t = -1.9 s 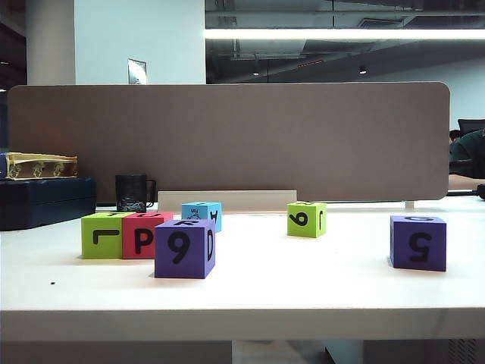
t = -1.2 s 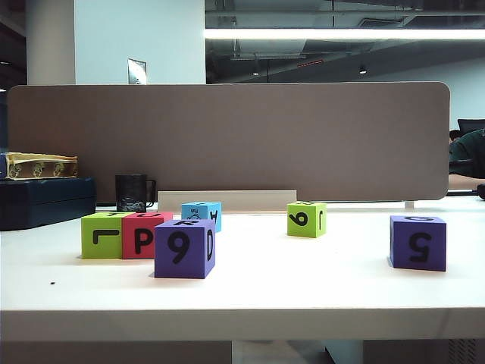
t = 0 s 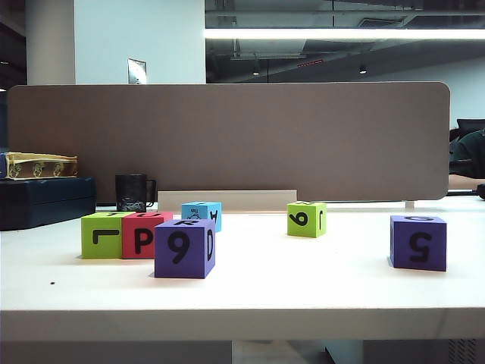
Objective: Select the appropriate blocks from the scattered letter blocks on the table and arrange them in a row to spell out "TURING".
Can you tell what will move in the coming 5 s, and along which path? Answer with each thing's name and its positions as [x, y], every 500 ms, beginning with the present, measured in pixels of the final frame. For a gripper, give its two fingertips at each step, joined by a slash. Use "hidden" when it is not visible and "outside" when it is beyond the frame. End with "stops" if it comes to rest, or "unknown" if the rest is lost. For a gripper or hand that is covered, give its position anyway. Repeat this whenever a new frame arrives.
robot's left gripper: outside outside outside outside outside outside outside outside outside outside [8, 38]/[10, 36]

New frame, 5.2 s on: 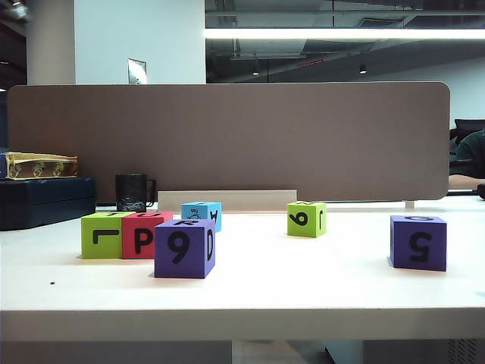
purple block marked 5: [418, 243] [418, 243] [418, 243] [418, 243] [418, 243] [418, 243] [418, 243] [419, 243] [422, 242] [410, 236] [382, 235]
robot's left gripper: [33, 23]/[35, 21] [154, 39]/[156, 37] [260, 74]/[262, 72] [322, 112]/[325, 111] [349, 159]/[371, 151] [376, 184]/[445, 162] [380, 218]/[451, 202] [391, 232]/[463, 217] [388, 243]/[456, 233] [393, 229]/[445, 217] [364, 233]/[414, 224]

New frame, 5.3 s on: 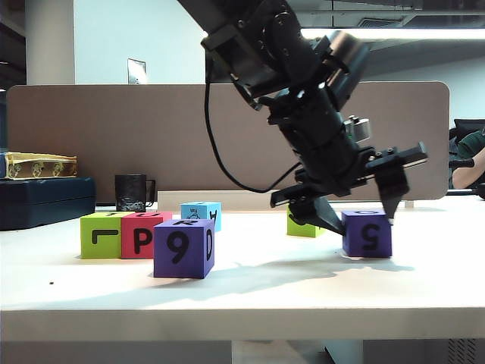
purple block marked 5: [367, 234] [350, 233] [346, 232] stops
robot's left gripper: [343, 232]/[389, 223] [331, 235]/[378, 226] [323, 249]/[380, 240] [297, 186]/[351, 175] [260, 120]/[309, 112] [239, 107]/[285, 103] [175, 150]/[224, 136] [163, 157]/[215, 145] [174, 167]/[224, 157] [150, 180]/[206, 172] [155, 221]/[213, 220]

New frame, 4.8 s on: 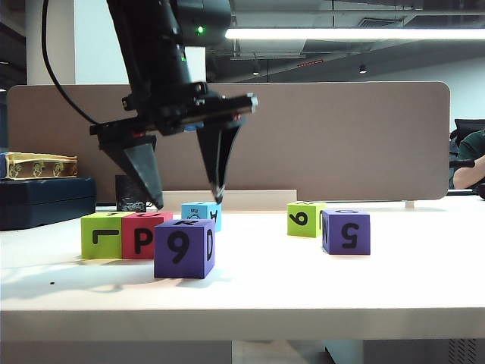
purple block marked 9 and R: [185, 249] [185, 248] [200, 234] [198, 212] [201, 209] [203, 217] [205, 230] [202, 236] stops
robot's left gripper: [163, 207]/[220, 202] [160, 249]/[208, 250] [186, 237]/[228, 235] [178, 218]/[218, 216] [182, 210]/[220, 207] [188, 212]/[226, 211] [187, 231]/[225, 230] [184, 238]/[222, 237] [175, 247]/[224, 247] [185, 209]/[234, 206] [188, 158]/[227, 162]

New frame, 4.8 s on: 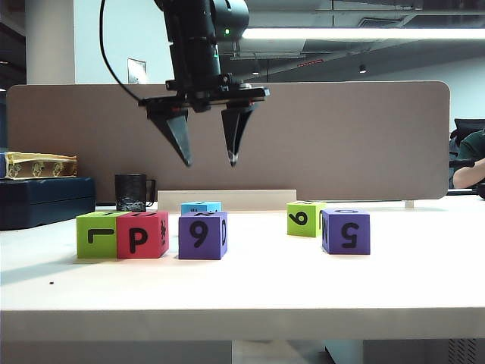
blue block with fish picture: [202, 218] [202, 218] [202, 218] [201, 218] [201, 218] [202, 218] [229, 181] [262, 184] [266, 202] [260, 225] [259, 234]
robot's left gripper: [189, 169]/[233, 169] [177, 165]/[215, 168] [183, 174]/[219, 176] [187, 185]/[222, 188] [183, 203]/[217, 206] [189, 214]/[213, 217] [216, 181]/[242, 181] [256, 185]/[288, 180] [241, 209]/[277, 208] [242, 225]/[278, 225] [238, 229]/[284, 228]
robot's right gripper: outside outside [472, 13]/[472, 13] [444, 35]/[444, 35] [420, 39]/[420, 39] stops

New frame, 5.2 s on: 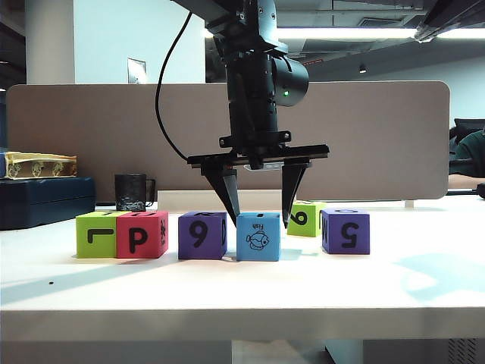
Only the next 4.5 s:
blue block with fish picture: [258, 237] [258, 237] [258, 237] [258, 237] [258, 237] [258, 237] [258, 237] [258, 237] [254, 236] [242, 235]
green block marked 9: [307, 219] [307, 219] [307, 219] [307, 219] [306, 219] [303, 199] [298, 148] [305, 174] [301, 202] [288, 206]
robot's left gripper: [238, 229]/[285, 228] [244, 203]/[293, 200] [281, 162]/[327, 158] [282, 203]/[329, 203] [292, 211]/[326, 212] [292, 202]/[318, 201] [276, 150]/[308, 141] [291, 169]/[327, 161] [286, 198]/[323, 193] [272, 198]/[307, 197]

